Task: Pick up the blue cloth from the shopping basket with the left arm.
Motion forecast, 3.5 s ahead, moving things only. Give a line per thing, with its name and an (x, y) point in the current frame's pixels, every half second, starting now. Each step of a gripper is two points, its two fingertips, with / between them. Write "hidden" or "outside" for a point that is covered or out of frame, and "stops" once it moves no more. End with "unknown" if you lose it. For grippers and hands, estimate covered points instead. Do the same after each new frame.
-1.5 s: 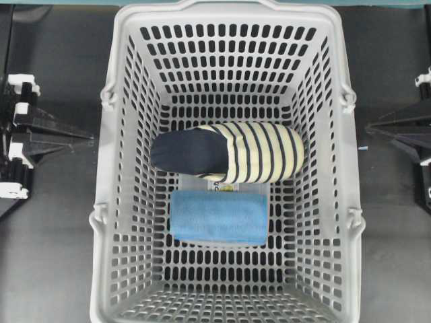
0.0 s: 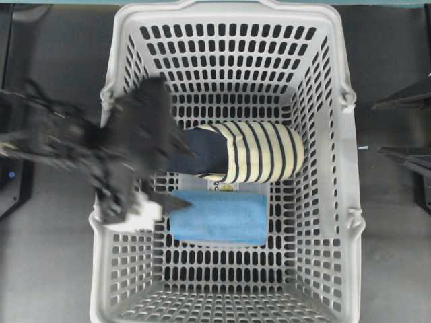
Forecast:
blue cloth: (219, 217) (219, 217) (219, 217) (220, 218) (231, 207) (234, 190) (226, 183) (214, 179)
robot's left gripper: (207, 147)/(201, 208) (237, 191)/(232, 242) (231, 199)/(226, 245) (227, 218)/(226, 230) (245, 209)/(243, 222) (242, 184)/(241, 198) (233, 174)/(232, 189) (219, 172)/(218, 186)

